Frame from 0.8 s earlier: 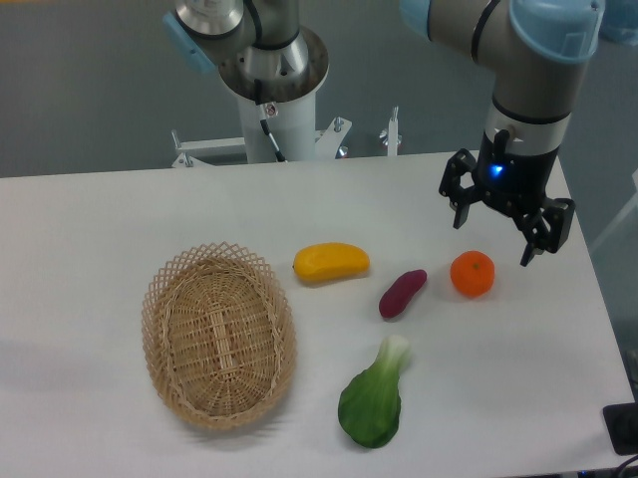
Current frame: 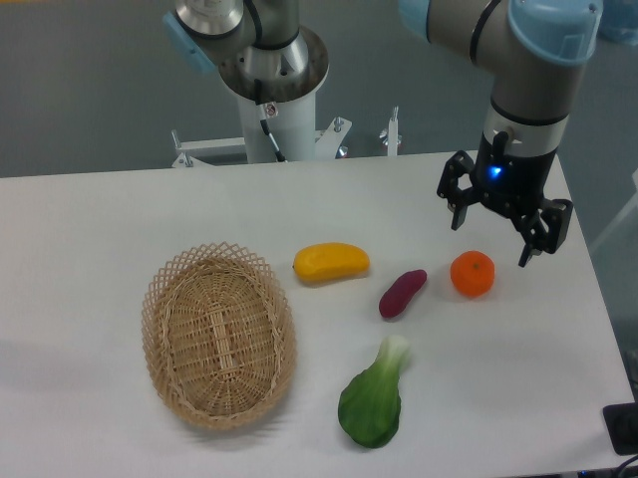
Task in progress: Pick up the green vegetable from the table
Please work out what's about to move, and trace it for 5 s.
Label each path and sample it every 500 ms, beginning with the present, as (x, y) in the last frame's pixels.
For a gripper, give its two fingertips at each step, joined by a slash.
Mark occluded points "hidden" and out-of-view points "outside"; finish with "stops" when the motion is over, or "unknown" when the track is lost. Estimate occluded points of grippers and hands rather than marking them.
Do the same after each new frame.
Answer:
green bok choy: (374, 395) (374, 395) (374, 395) (374, 395) (374, 395) (374, 395) (374, 395) (374, 395) (374, 396) (379, 402) (383, 379)
gripper: (520, 261)/(460, 228) (497, 282)/(432, 255) (441, 342)/(382, 318) (436, 362)/(385, 335) (415, 364)/(367, 337) (413, 362)/(366, 336) (407, 363)/(361, 338) (414, 371)/(372, 349) (404, 368)/(382, 357) (403, 368)/(388, 360) (416, 347)/(399, 339)

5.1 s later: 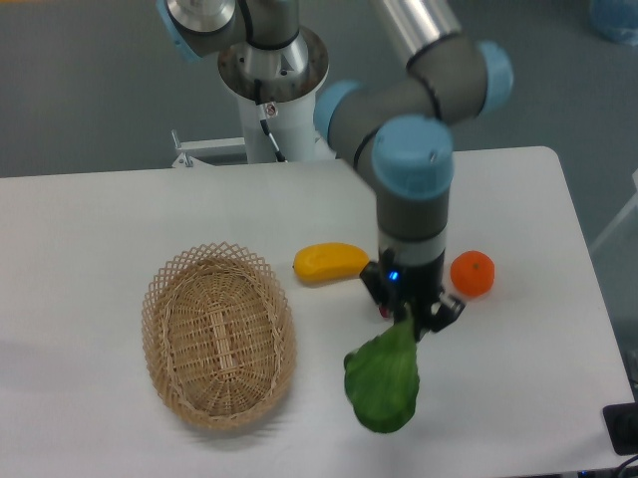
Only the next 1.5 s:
green bok choy: (384, 371) (429, 315) (456, 275) (460, 264)
gripper: (414, 337)/(396, 328) (475, 273)/(453, 264) (498, 231)/(479, 222) (498, 232)/(478, 223)

